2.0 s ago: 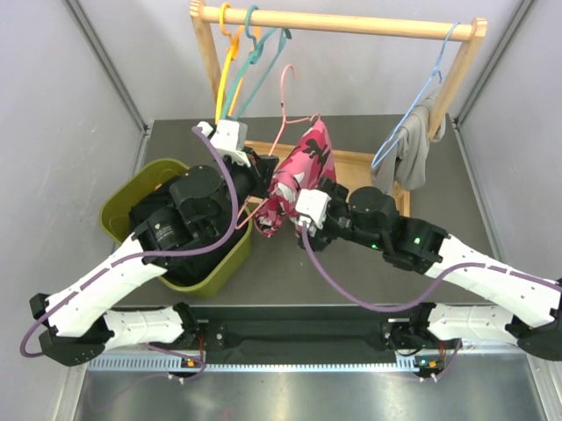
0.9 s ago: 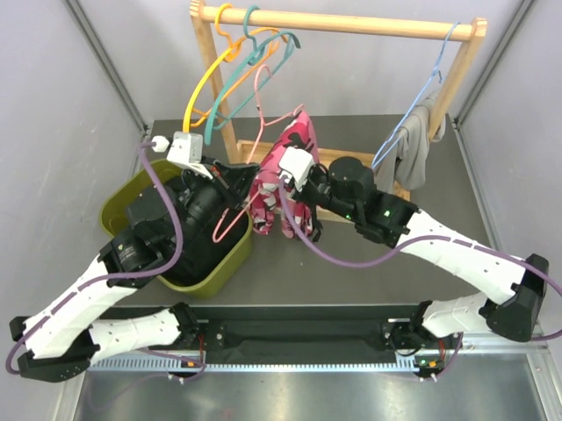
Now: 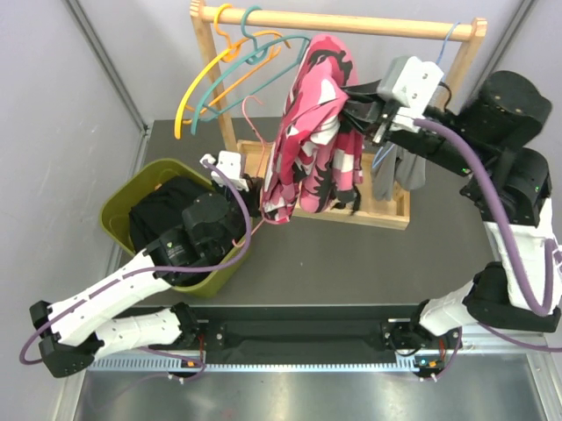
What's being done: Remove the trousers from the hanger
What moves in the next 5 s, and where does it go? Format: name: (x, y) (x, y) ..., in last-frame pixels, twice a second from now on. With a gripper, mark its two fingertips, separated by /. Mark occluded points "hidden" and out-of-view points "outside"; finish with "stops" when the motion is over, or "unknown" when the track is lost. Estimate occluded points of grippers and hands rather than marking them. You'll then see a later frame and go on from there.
pink camouflage trousers: (314, 136) (312, 159) (314, 157) (301, 206) (253, 218) (204, 222) (172, 228) (169, 234) stops
pink wire hanger: (268, 175) (254, 190) (239, 193) (220, 131) (182, 85) (134, 61) (116, 67) (162, 87) (225, 103) (300, 97) (291, 79)
robot's left gripper: (260, 178)/(260, 178) (245, 200)/(245, 200) (228, 208)/(228, 208) (210, 150)/(211, 150) (194, 105)/(194, 105) (124, 97)/(124, 97) (99, 103)/(100, 103) (140, 121)/(140, 121) (215, 129)/(215, 129) (282, 125)/(282, 125) (271, 80)/(271, 80)
robot's right gripper: (321, 92)/(322, 91) (321, 99)/(321, 98) (322, 100)/(322, 99) (299, 158)/(299, 158) (236, 164)/(236, 164) (169, 165)/(169, 165) (136, 193)/(147, 170) (174, 230)/(170, 186) (271, 260)/(249, 227) (339, 226)/(337, 182) (391, 245)/(410, 204)

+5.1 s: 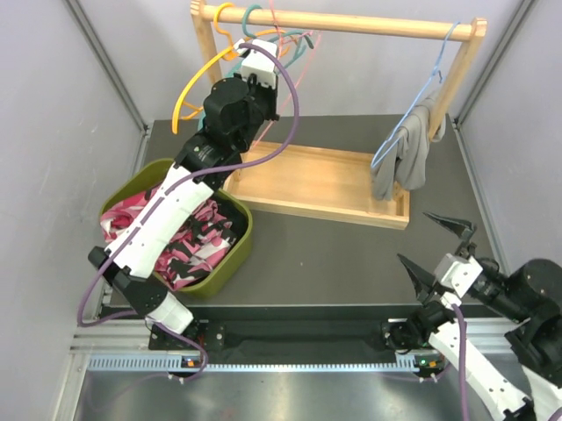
grey trousers: (407, 151) (407, 151) (407, 151) (407, 151) (407, 151) (407, 150) (409, 139) (408, 129) (399, 119) (380, 124) (369, 141)
blue wire hanger: (415, 103) (415, 103) (415, 103) (415, 103) (415, 103) (416, 103) (417, 96) (413, 87) (393, 78) (375, 84) (361, 96)
robot's left gripper: (273, 82)/(274, 82) (266, 98)/(281, 102) (239, 99)/(276, 110) (263, 118)/(294, 135) (336, 122)/(365, 142) (381, 111)/(406, 127) (398, 117)/(398, 117) (396, 108)/(396, 108) (380, 98)/(380, 98) (351, 110)/(351, 110) (340, 120)/(340, 120)
robot's right gripper: (397, 249)/(422, 211) (401, 246)/(435, 218) (400, 225)/(436, 208) (389, 221)/(420, 207) (397, 216)/(429, 204) (398, 216)/(430, 204) (400, 215)/(433, 204) (402, 216)/(436, 204) (398, 211)/(432, 191) (395, 184)/(424, 158) (367, 153)/(392, 127)

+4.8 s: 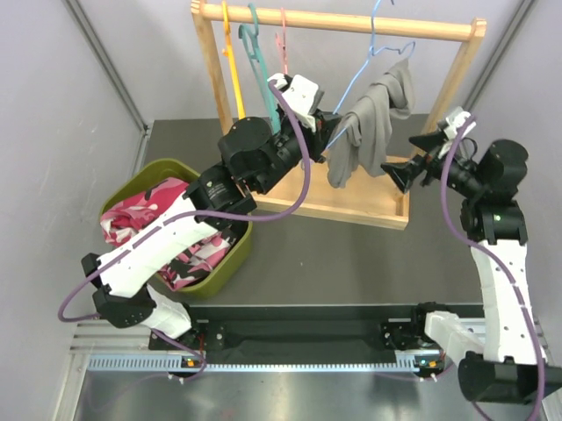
grey trousers: (370, 127) (367, 158) (353, 156) (358, 150) (397, 172) (384, 208) (333, 203) (297, 200) (261, 202) (192, 245) (172, 241)
blue wire hanger: (363, 89) (359, 104) (346, 110) (336, 110) (340, 114) (341, 92) (340, 77) (338, 71) (308, 57) (239, 57) (194, 62)
teal plastic hanger: (263, 74) (262, 73) (263, 72) (262, 74) (260, 74) (257, 75) (258, 74) (252, 73) stops
robot's left gripper: (339, 115)/(339, 115) (340, 131)/(340, 131) (320, 138)/(320, 138) (303, 141)/(303, 141) (319, 143)/(319, 143) (317, 128)/(317, 128) (307, 114)/(307, 114) (309, 110)/(309, 110) (267, 102)/(267, 102) (209, 95)/(209, 95) (166, 104)/(166, 104)
robot's right gripper: (381, 163)/(407, 139) (357, 147)/(381, 121) (351, 152)/(364, 136) (357, 137)/(358, 136) (424, 123)/(426, 120) (438, 184)/(440, 181) (352, 189)/(353, 187) (300, 193)/(300, 191) (245, 220)/(245, 218) (169, 216)/(168, 214) (140, 191)/(140, 185)

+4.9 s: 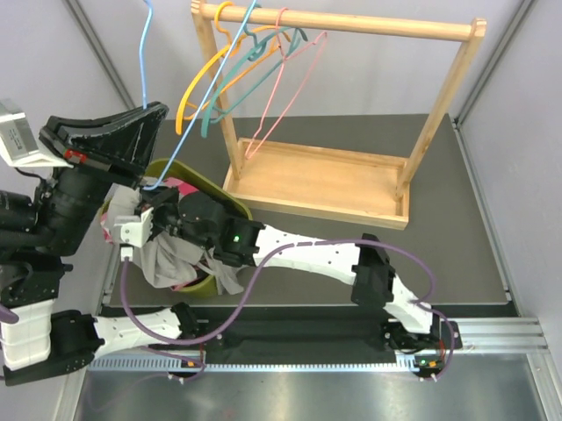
grey trousers: (171, 241) (179, 241) (182, 241) stops
blue wire hanger: (191, 61) (213, 68) (228, 80) (260, 102) (297, 113) (309, 100) (311, 90) (307, 77) (311, 87) stops
orange plastic hanger: (227, 67) (227, 66) (227, 65) (227, 65) (227, 65) (227, 65) (232, 68) (233, 72) (233, 76) (231, 78) (230, 81)
teal plastic hanger: (252, 69) (253, 70) (254, 70) (252, 70) (252, 69) (253, 69) (260, 72) (263, 74) (266, 78) (265, 81) (263, 84)
robot's left gripper: (168, 103)/(168, 103) (191, 115)/(191, 115) (191, 121)/(191, 121) (230, 142)/(230, 142) (274, 147)/(274, 147) (293, 119)/(293, 119) (298, 112)/(298, 112) (282, 97)/(282, 97) (289, 116)/(291, 117) (244, 136)/(274, 153) (218, 196)/(247, 216)
robot's right gripper: (136, 190)/(136, 187) (168, 217)/(163, 183) (183, 244)/(168, 205) (264, 270)/(240, 235) (302, 243)/(286, 203) (365, 237)/(367, 194) (384, 270)/(397, 232) (381, 270)/(397, 235) (381, 264)/(401, 231) (414, 215)/(453, 207) (438, 203)/(478, 209)

